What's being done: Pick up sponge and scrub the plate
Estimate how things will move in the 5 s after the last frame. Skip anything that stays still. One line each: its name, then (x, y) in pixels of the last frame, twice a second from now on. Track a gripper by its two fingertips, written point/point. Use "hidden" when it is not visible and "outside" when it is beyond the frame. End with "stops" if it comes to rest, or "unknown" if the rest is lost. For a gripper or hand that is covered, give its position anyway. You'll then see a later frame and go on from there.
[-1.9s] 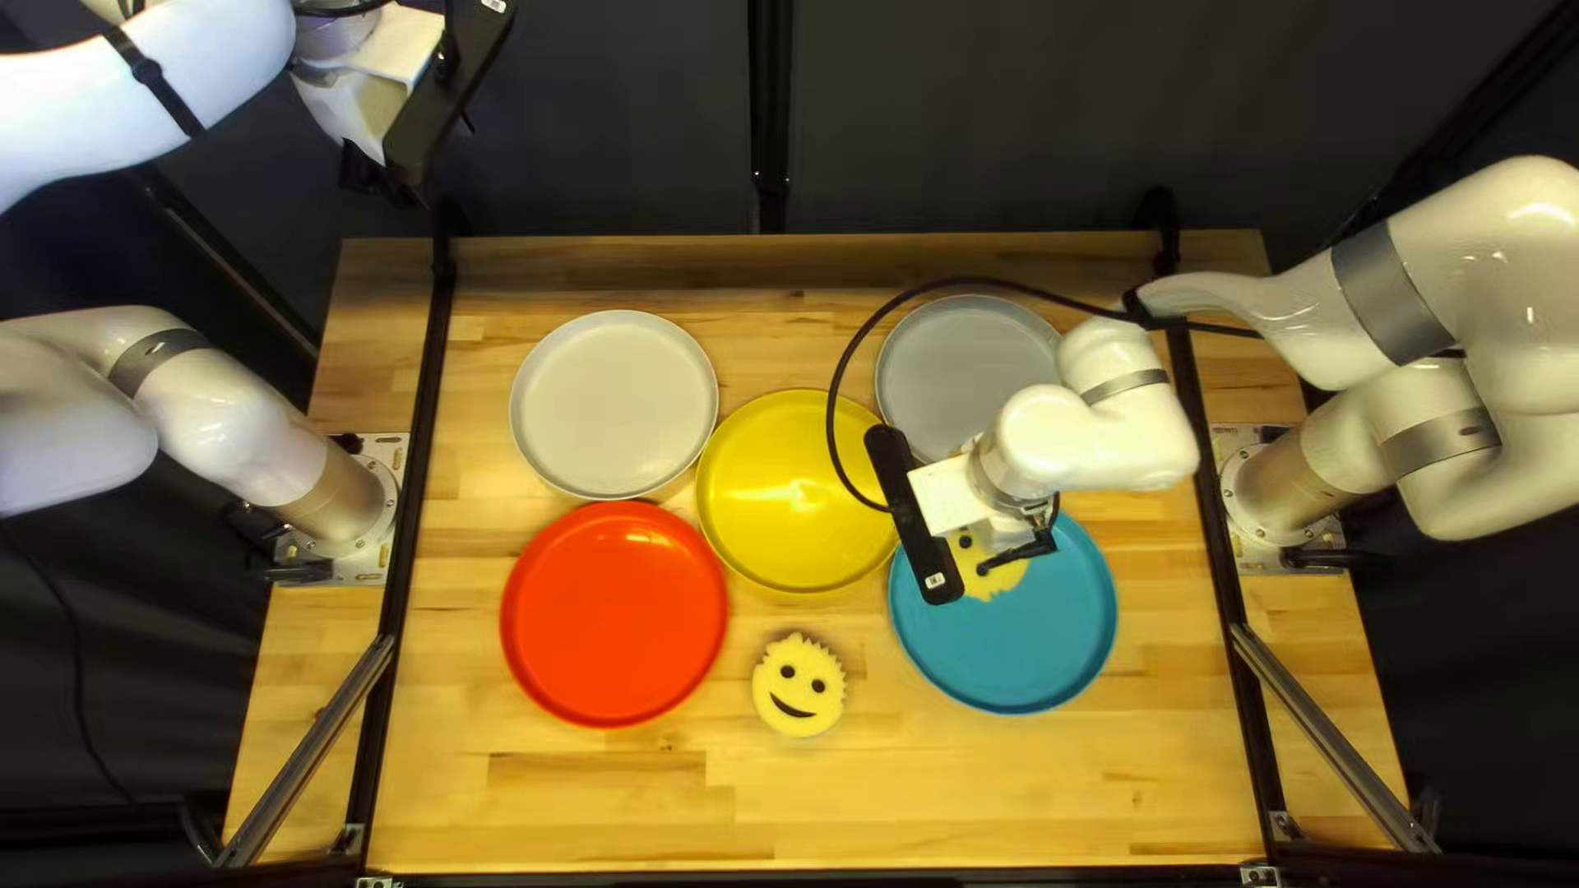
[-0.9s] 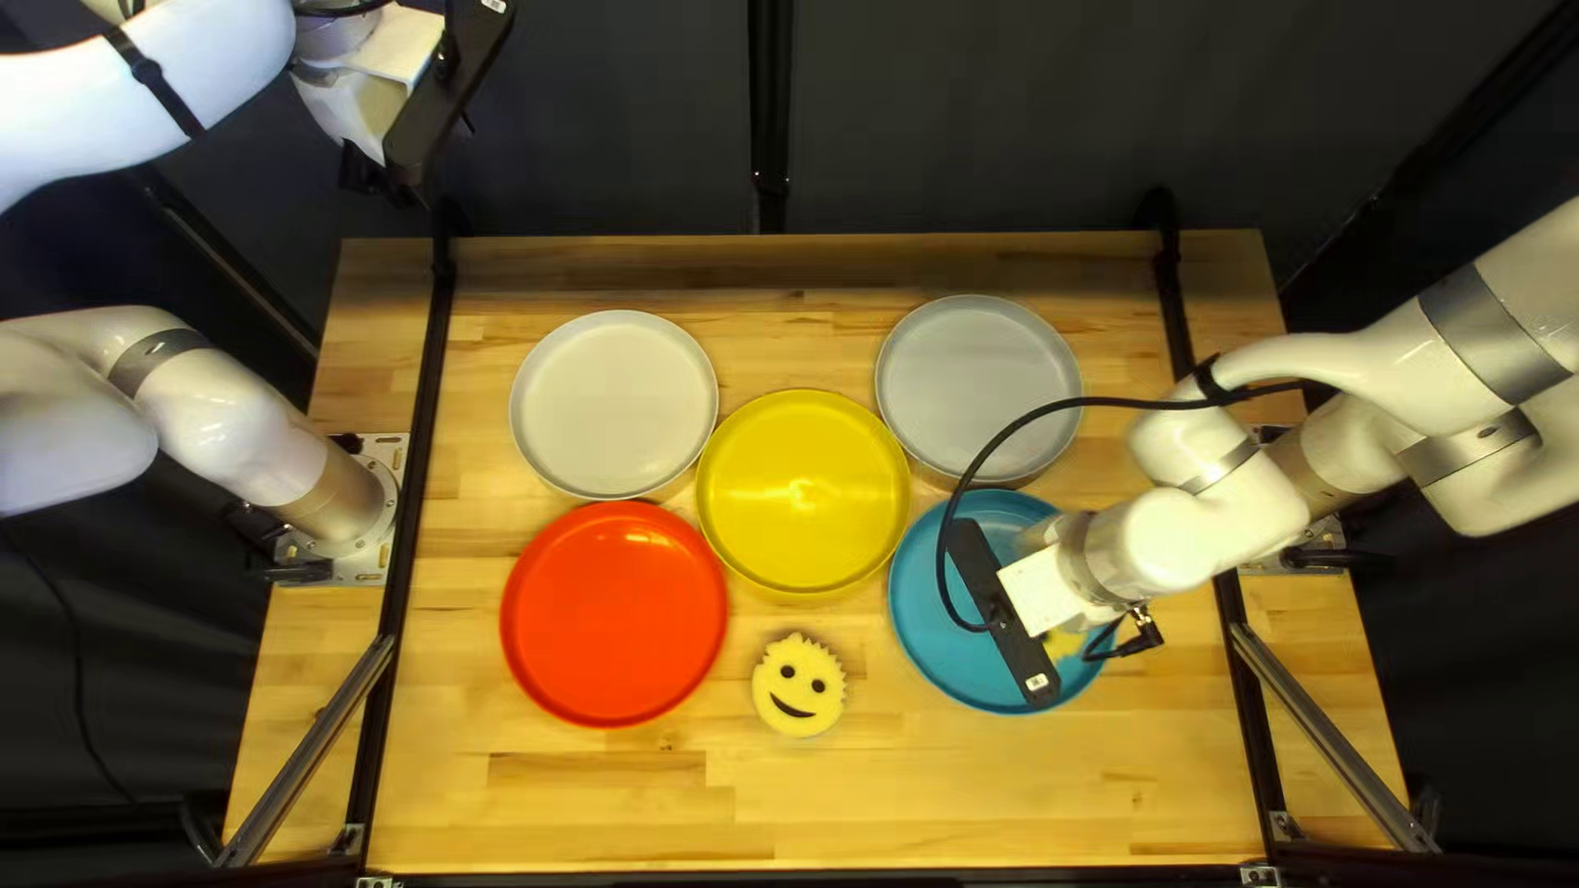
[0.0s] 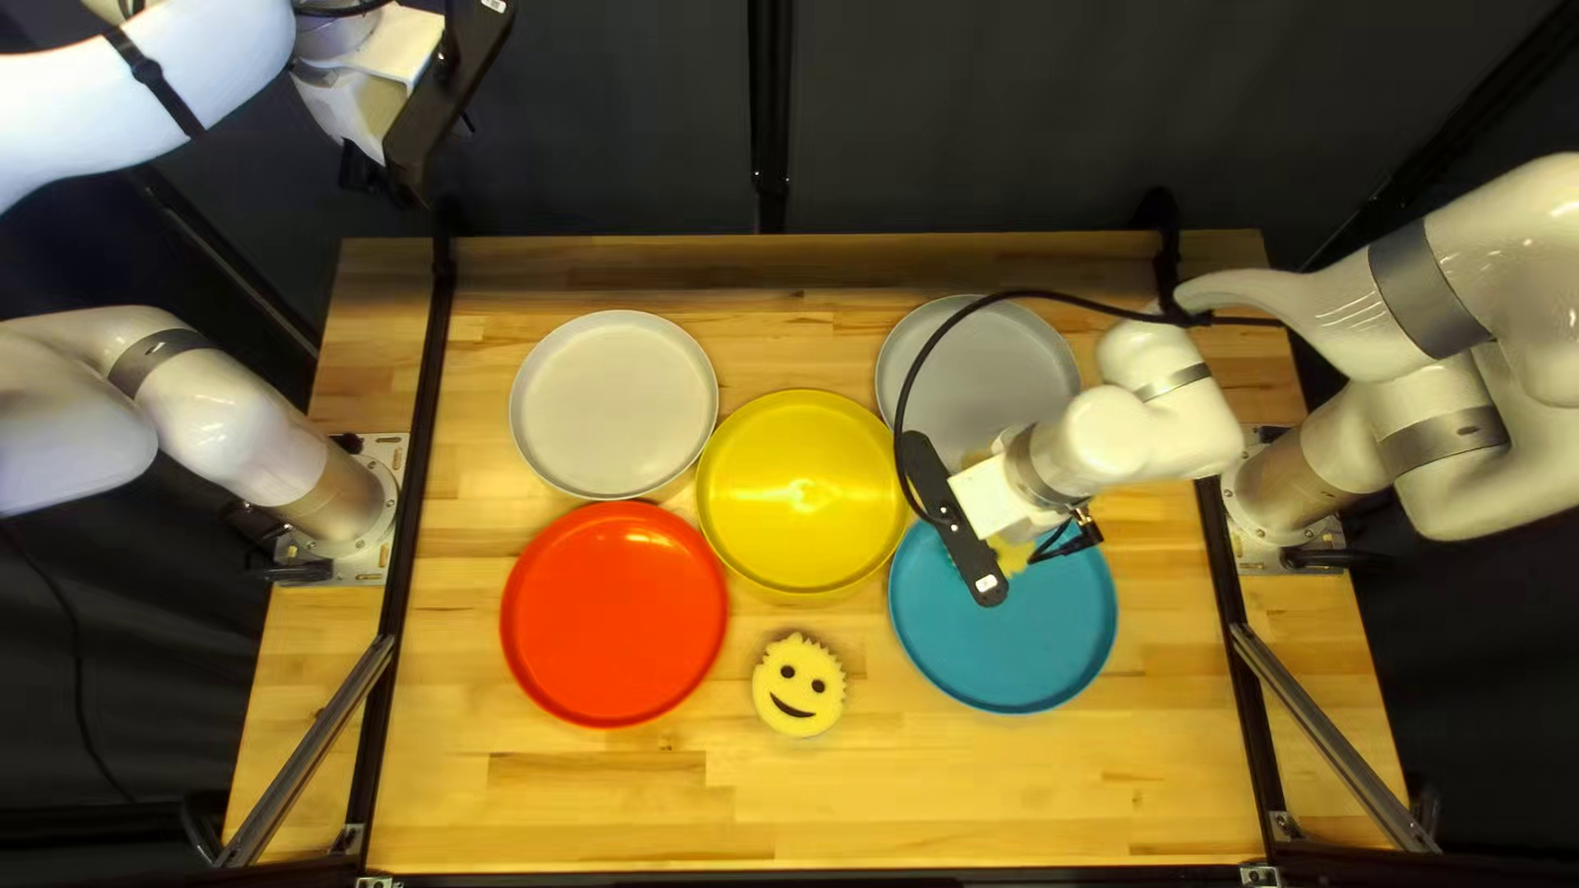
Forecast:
yellow and green smiley sponge: (997, 540) (1020, 559) (1041, 586) (1040, 600) (1005, 575) (990, 575) (992, 607) (999, 599) (985, 550) (933, 503) (874, 474)
robot's right gripper: (979, 504)/(979, 504) (1012, 516)/(1012, 516) (1038, 544)/(1038, 544) (1023, 574)/(1023, 574) (989, 526)/(989, 526) (967, 531)/(967, 531) (974, 576)/(974, 576) (987, 553)/(987, 553) (992, 511)/(992, 511) (926, 448)/(926, 448) (881, 430)/(881, 430)

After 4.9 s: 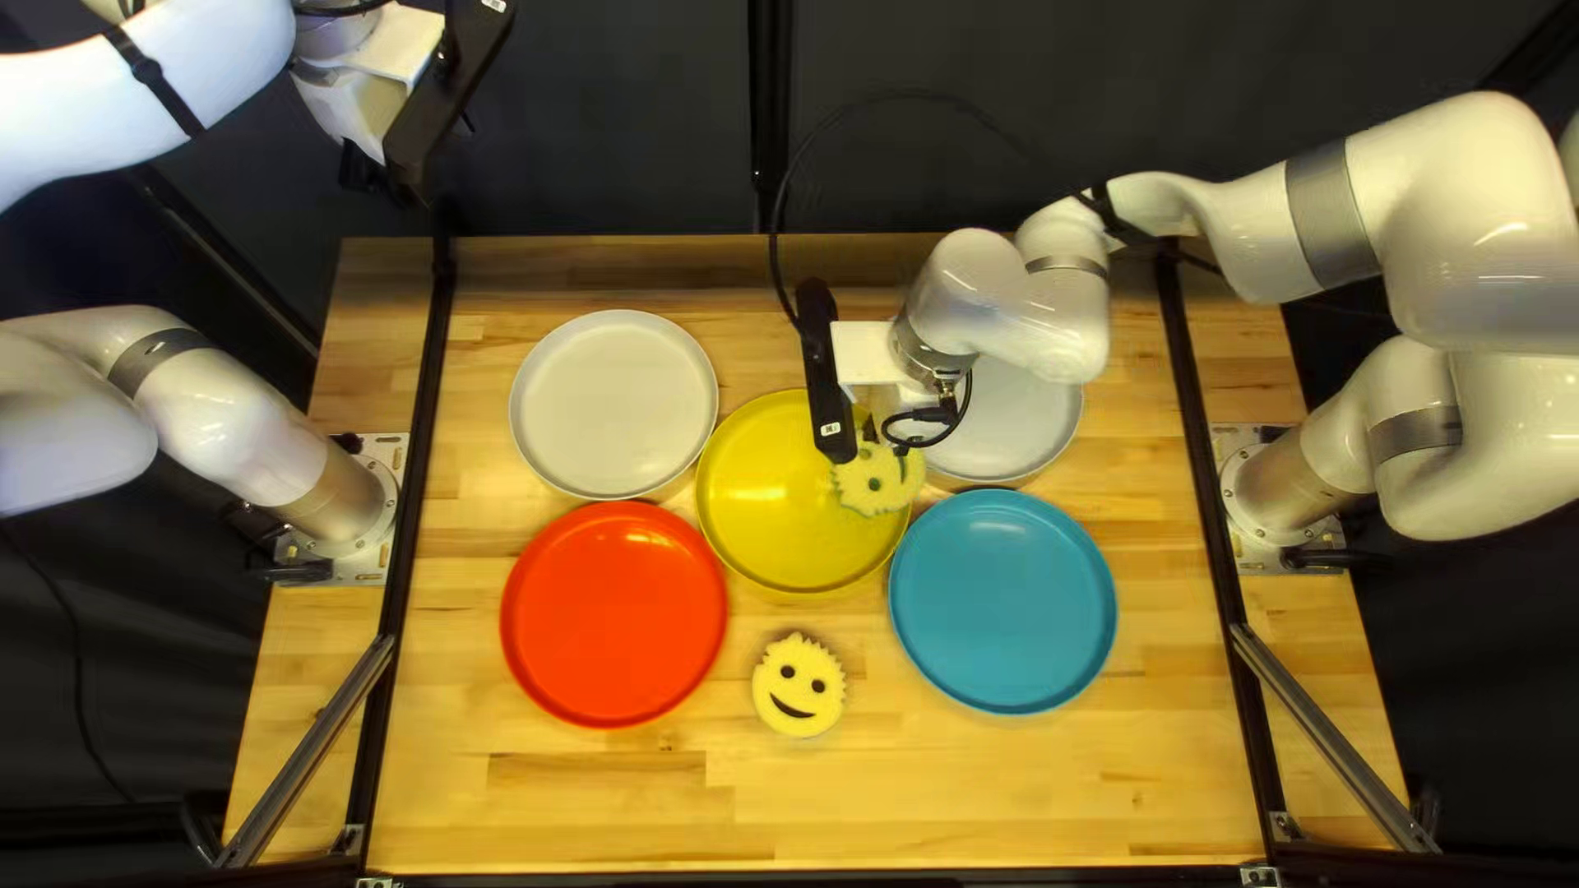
yellow and green smiley sponge: (876, 474) (865, 478) (834, 472) (842, 497) (846, 490) (834, 456) (824, 479) (818, 490) (809, 484) (797, 485) (790, 480)
robot's right gripper: (881, 430)/(881, 430) (873, 433)/(873, 433) (833, 430)/(833, 430) (838, 460)/(838, 460) (848, 449)/(848, 449) (830, 408)/(830, 408) (821, 438)/(821, 438) (816, 464)/(816, 464) (813, 407)/(813, 407) (808, 419)/(808, 419) (791, 448)/(791, 448)

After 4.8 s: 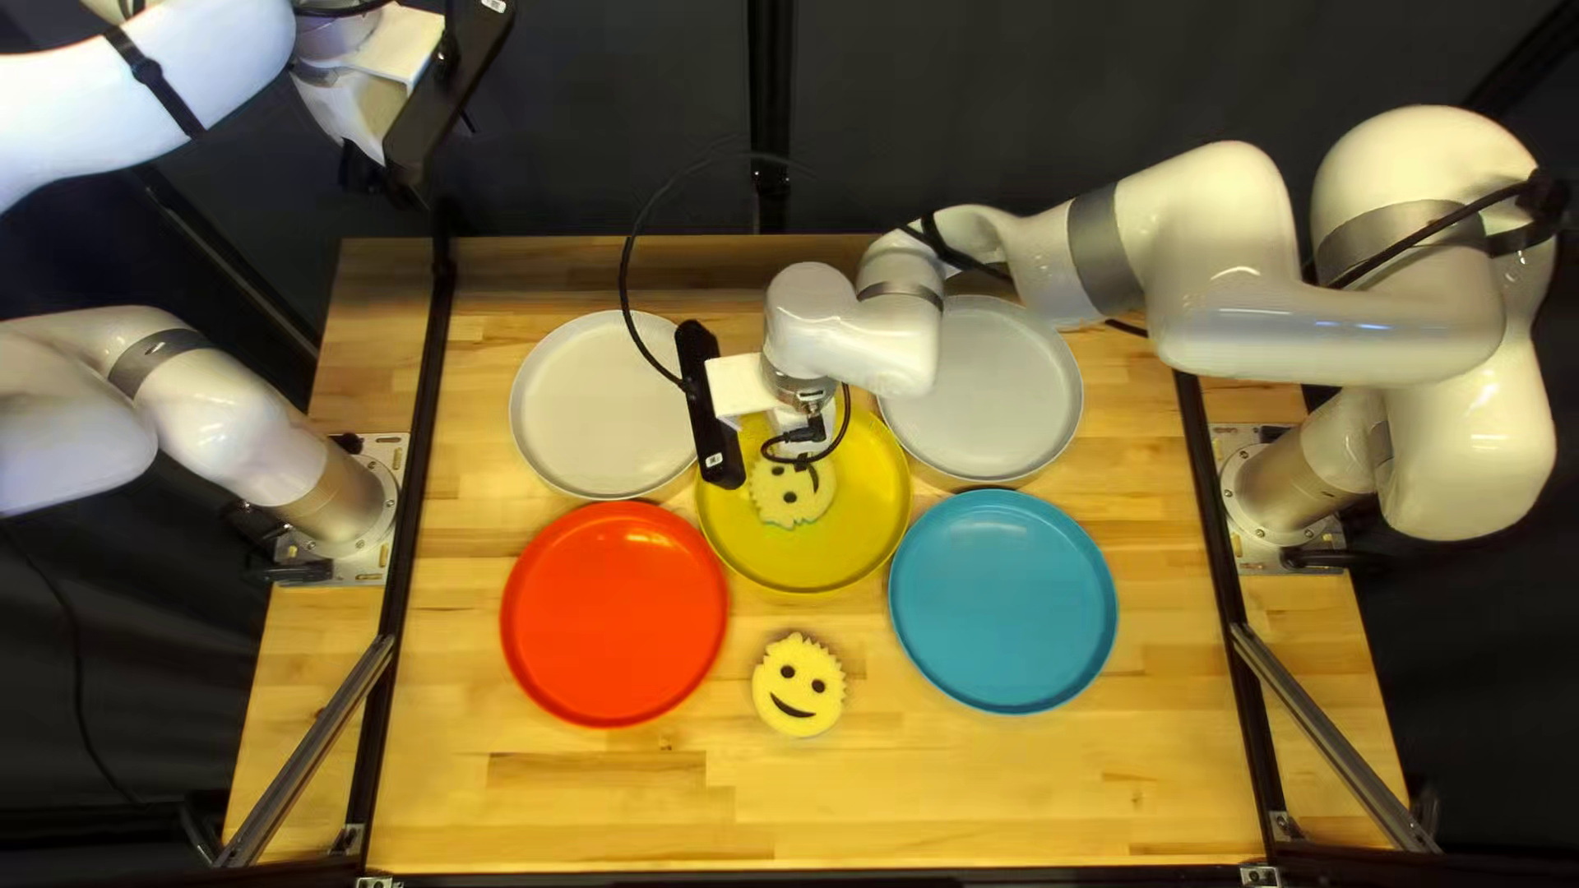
yellow and green smiley sponge: (789, 486) (790, 472) (791, 458) (792, 445) (779, 466) (771, 468) (762, 470) (769, 501) (782, 472) (791, 477) (799, 500)
robot's right gripper: (790, 445)/(790, 445) (791, 447)/(791, 447) (793, 437)/(793, 437) (794, 404)/(794, 404) (784, 417)/(784, 417) (769, 437)/(769, 437) (764, 418)/(764, 418) (762, 460)/(762, 460) (779, 436)/(779, 436) (794, 411)/(794, 411) (797, 460)/(797, 460)

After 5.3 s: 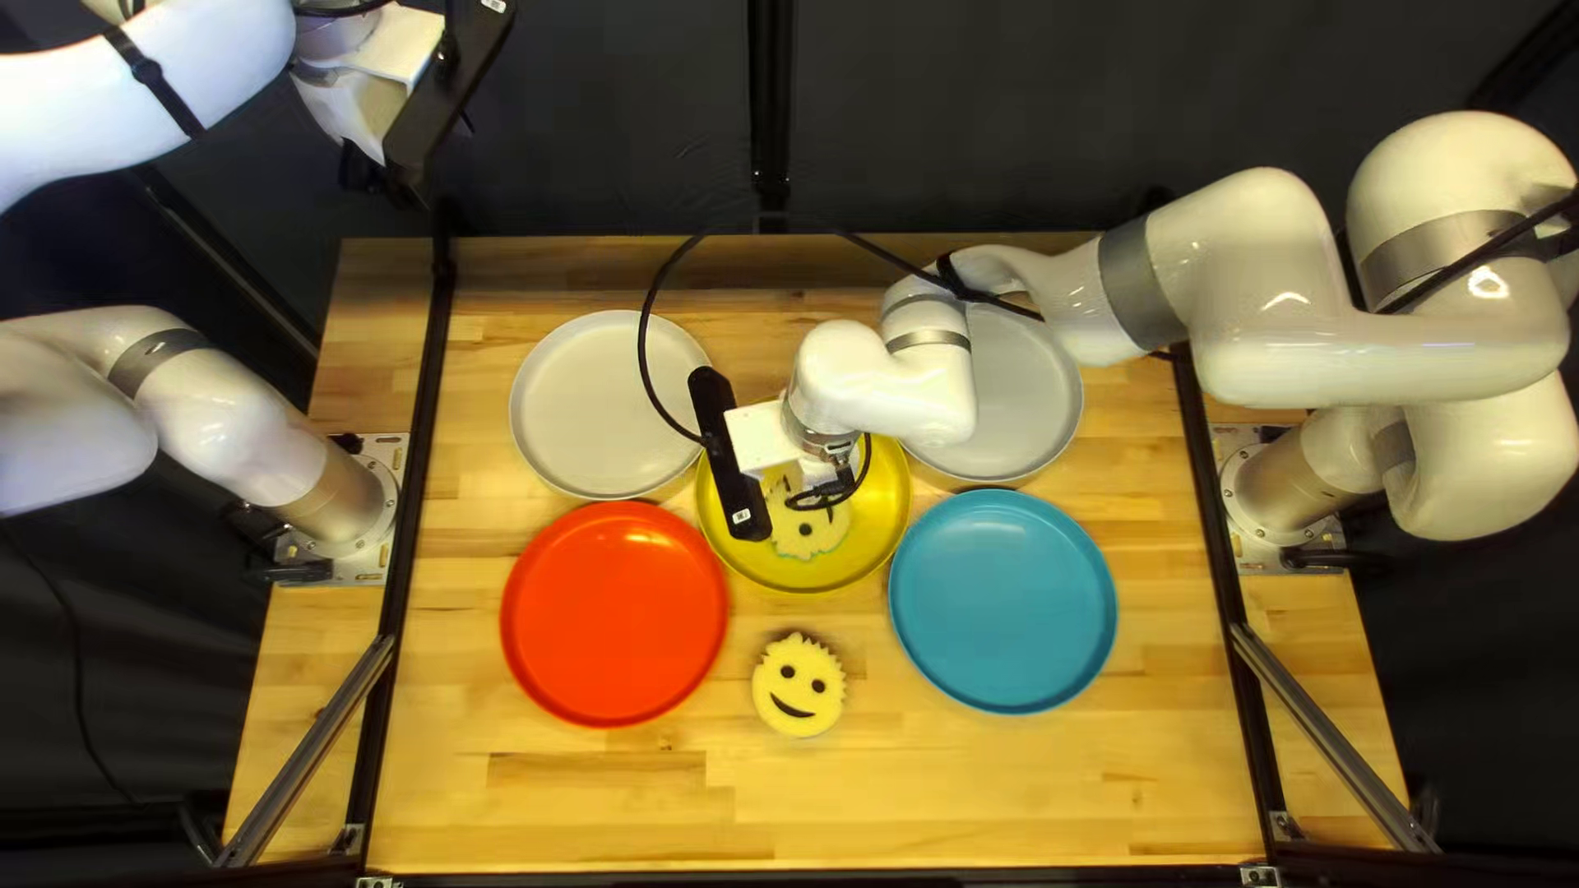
yellow and green smiley sponge: (804, 516) (811, 473) (822, 456) (833, 501) (820, 487) (826, 455) (842, 493) (849, 480) (833, 456) (819, 492) (820, 453)
robot's right gripper: (802, 477)/(802, 477) (808, 432)/(808, 432) (818, 415)/(818, 415) (828, 463)/(828, 463) (808, 450)/(808, 450) (818, 414)/(818, 414) (831, 452)/(831, 452) (839, 445)/(839, 445) (825, 414)/(825, 414) (807, 467)/(807, 467) (815, 415)/(815, 415)

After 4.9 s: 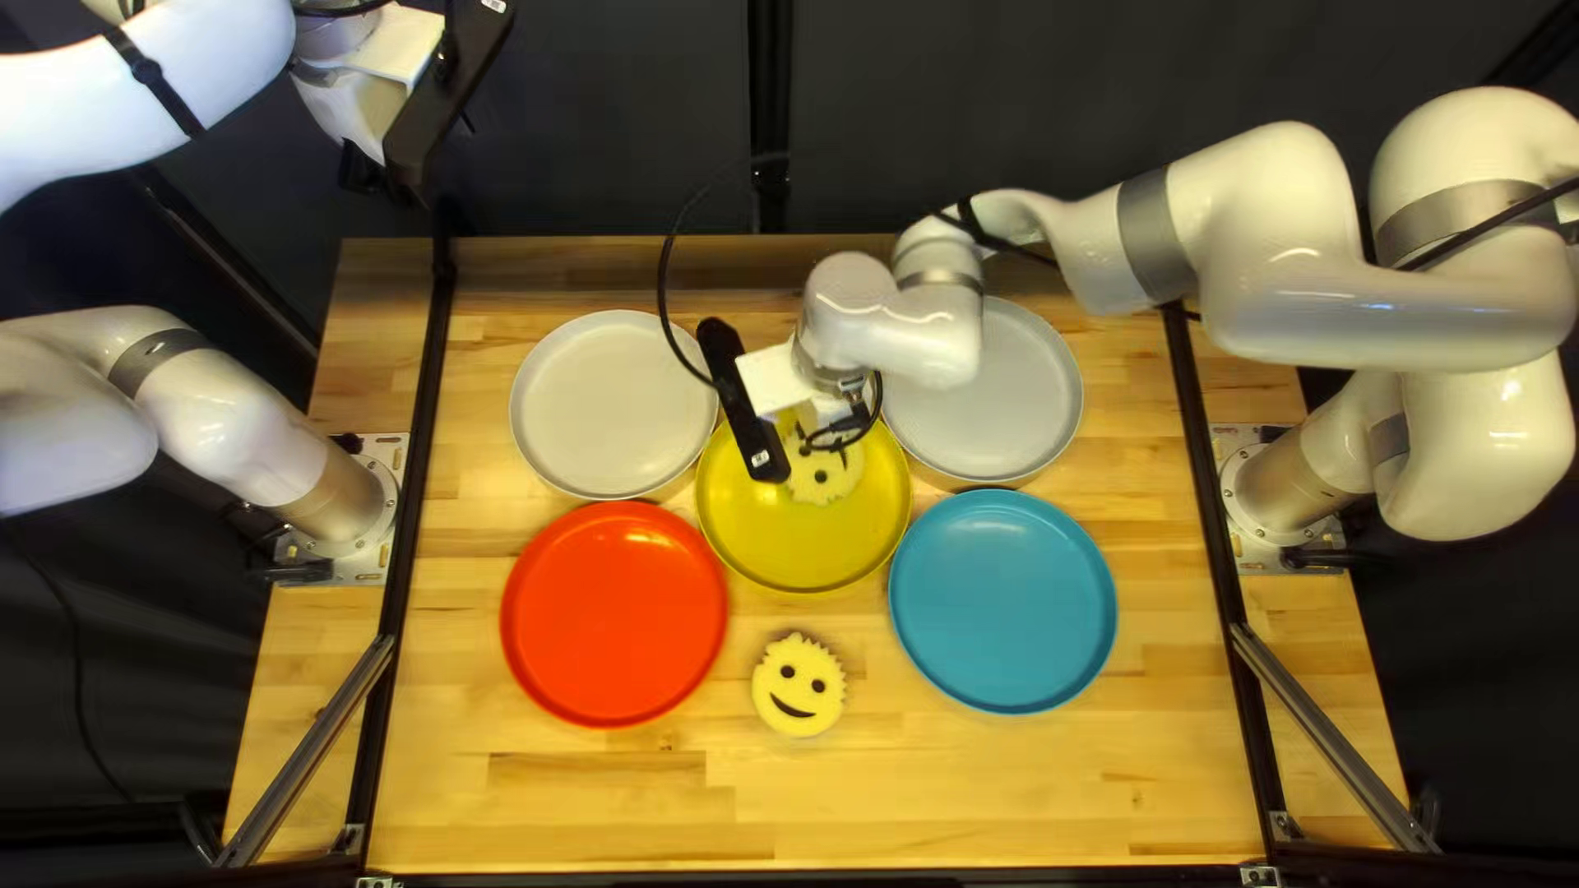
yellow and green smiley sponge: (819, 464) (821, 395) (814, 342) (809, 303) stops
robot's left gripper: (456, 131)/(409, 204) (456, 131)/(409, 204) (456, 131)/(409, 204) (456, 131)/(409, 204) (456, 131)/(409, 204) (456, 131)/(409, 204) (456, 131)/(409, 204) (461, 135)/(413, 209) (582, 263)/(531, 341) (614, 321)/(562, 400) (706, 413)/(651, 492)
robot's right gripper: (815, 427)/(815, 427) (820, 356)/(820, 356) (807, 282)/(806, 276) (855, 284)/(855, 222) (1012, 264)/(1020, 198) (1150, 234)/(1146, 160) (1162, 233)/(1159, 157) stops

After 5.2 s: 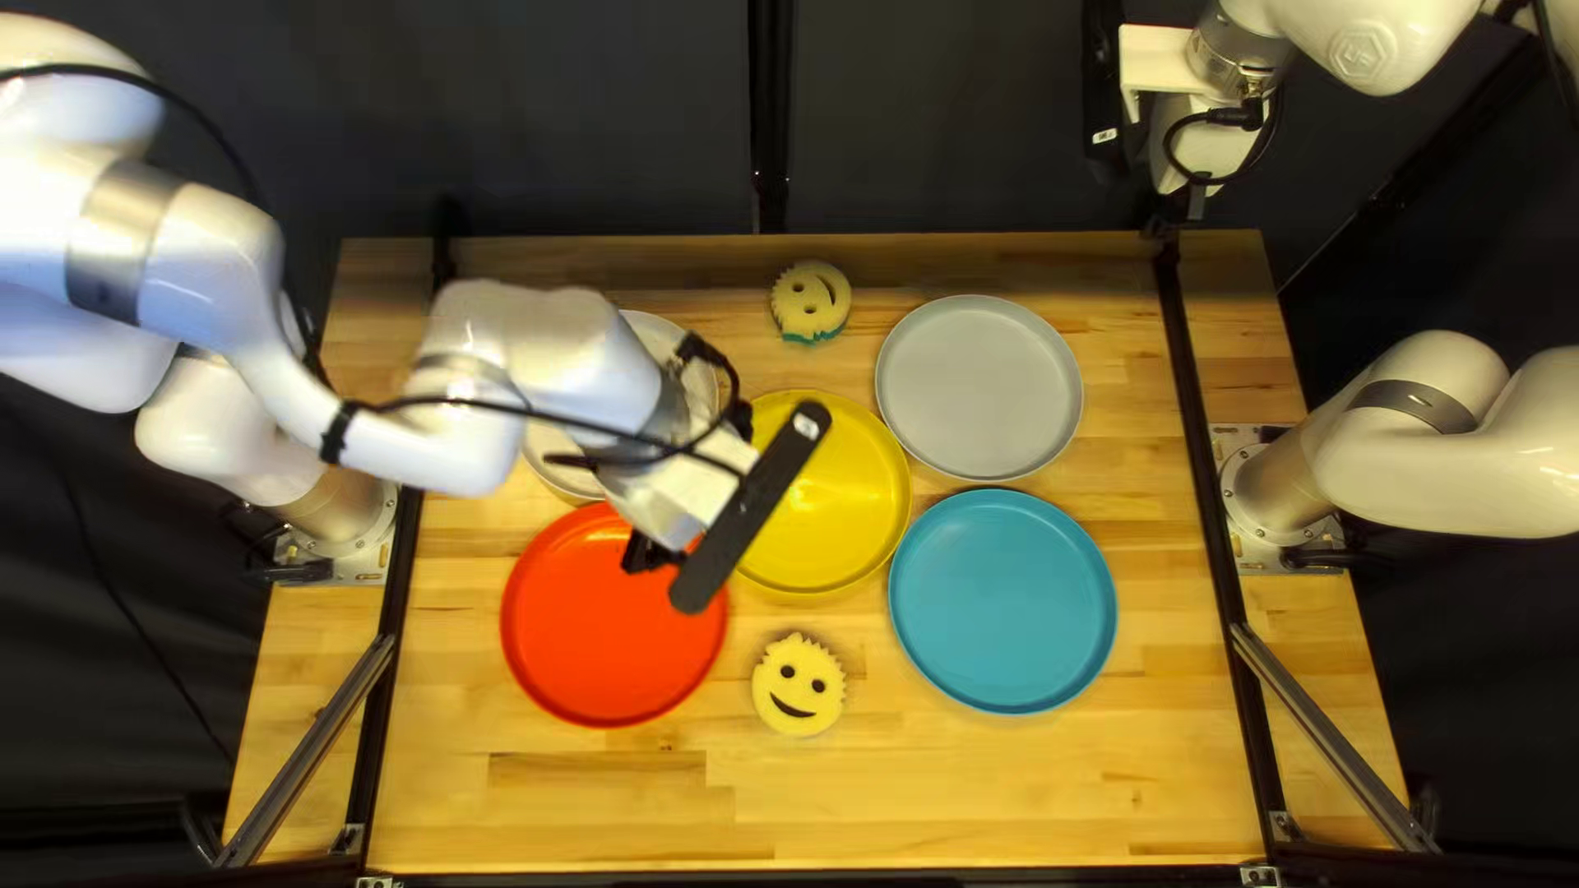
robot's left gripper: (741, 478)/(683, 557) (773, 535)/(708, 609) (822, 621)/(756, 695) (821, 698)/(759, 770) (804, 671)/(752, 742) (773, 657)/(714, 725) (794, 665)/(723, 717) (793, 663)/(724, 715) (763, 692)/(763, 692) (763, 691)/(763, 691) (797, 662)/(728, 716)

